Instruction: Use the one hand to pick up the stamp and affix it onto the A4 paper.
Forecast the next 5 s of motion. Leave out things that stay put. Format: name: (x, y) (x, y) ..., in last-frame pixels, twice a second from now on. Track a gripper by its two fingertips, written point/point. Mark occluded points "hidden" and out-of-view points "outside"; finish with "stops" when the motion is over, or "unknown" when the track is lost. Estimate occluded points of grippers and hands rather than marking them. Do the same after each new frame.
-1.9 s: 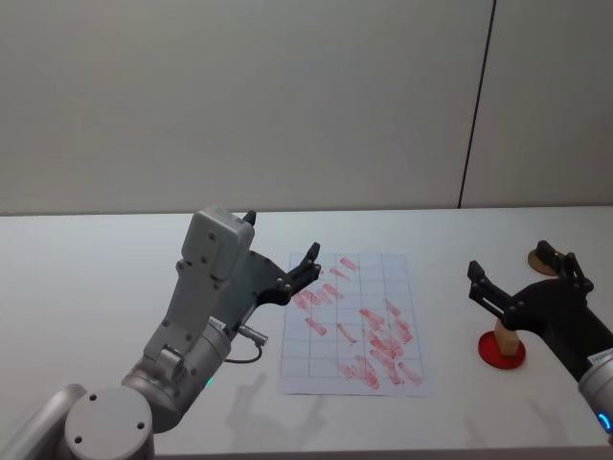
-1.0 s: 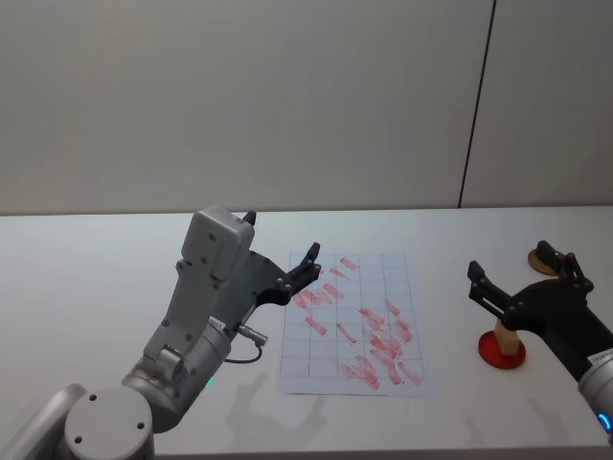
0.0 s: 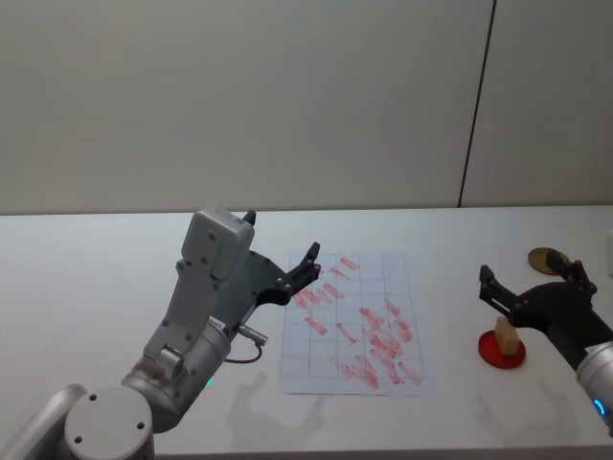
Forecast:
wooden stamp: (507, 336) (507, 336) (507, 336) (507, 336) (506, 337) (504, 337) (503, 338) (509, 340) (509, 317) (486, 299) (440, 291)
robot's right gripper: (481, 274)/(543, 258) (486, 282)/(547, 271) (491, 297)/(551, 290) (489, 314)/(547, 309) (480, 326)/(535, 321) (481, 332)/(517, 328) (490, 334)/(503, 333) (498, 337)/(510, 335) (497, 314)/(510, 312) (474, 296)/(487, 294) (433, 289)/(445, 286)

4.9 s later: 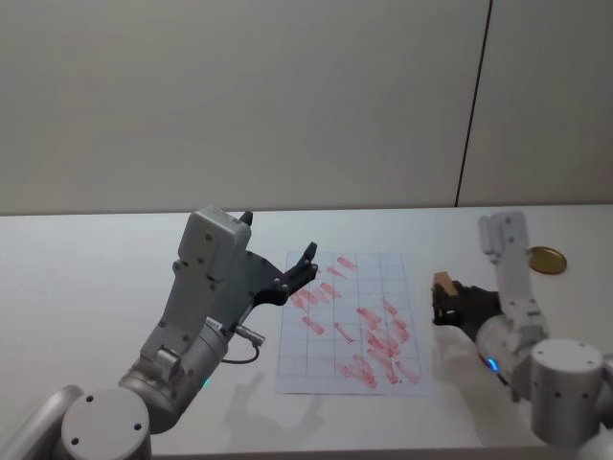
wooden stamp: (445, 291) (420, 290) (408, 296) (406, 301) (404, 306) (404, 307) (403, 276) (414, 225) (452, 231) (494, 271) (517, 316)
robot's right gripper: (439, 290)/(451, 287) (412, 287)/(424, 285) (400, 293)/(412, 290) (394, 301)/(405, 298) (394, 307)/(405, 304) (395, 308)/(406, 305) (394, 278)/(405, 276) (400, 218)/(412, 216) (441, 220)/(453, 218) (488, 269)/(501, 268) (513, 320)/(526, 318)

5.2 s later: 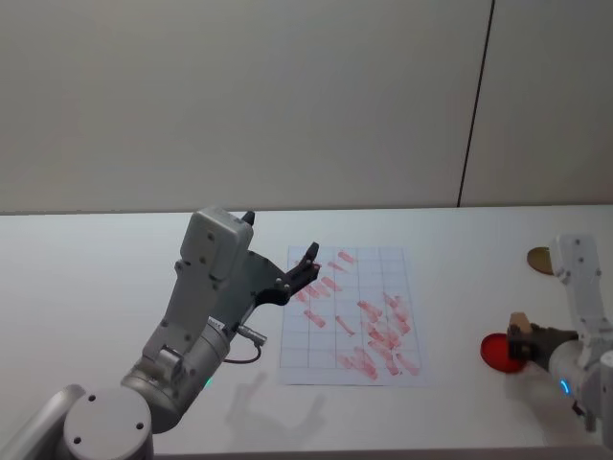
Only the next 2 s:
wooden stamp: (521, 332) (515, 338) (511, 344) stops
robot's right gripper: (511, 331)/(524, 330) (496, 336)/(513, 334) (481, 330)/(524, 326) (485, 301)/(541, 295) (504, 267)/(564, 260)

